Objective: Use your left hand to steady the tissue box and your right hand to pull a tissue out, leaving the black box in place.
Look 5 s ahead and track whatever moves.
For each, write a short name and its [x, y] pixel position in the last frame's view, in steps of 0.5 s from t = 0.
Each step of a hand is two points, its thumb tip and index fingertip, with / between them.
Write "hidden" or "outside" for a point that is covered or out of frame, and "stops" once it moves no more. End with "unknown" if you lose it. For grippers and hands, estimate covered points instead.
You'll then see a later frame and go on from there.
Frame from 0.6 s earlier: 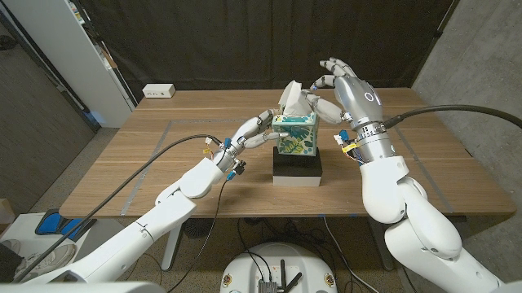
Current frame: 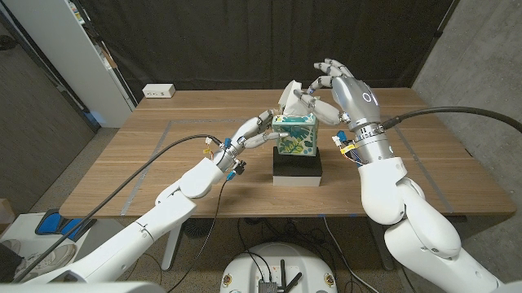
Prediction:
white tissue: [293, 98] [292, 99] [293, 99] [296, 99] [298, 99] [300, 99] [301, 97] [303, 95] [304, 92] [304, 89] [304, 87]
right robot hand: [294, 91]/[308, 92] [293, 93]/[305, 93] [296, 94]/[304, 94] [299, 91]/[306, 92] [303, 86]/[309, 89] [306, 81]/[311, 84] [308, 74]/[313, 77] [310, 67]/[315, 70] [310, 61]/[315, 64] [308, 53]/[313, 56] [307, 48]/[312, 52]

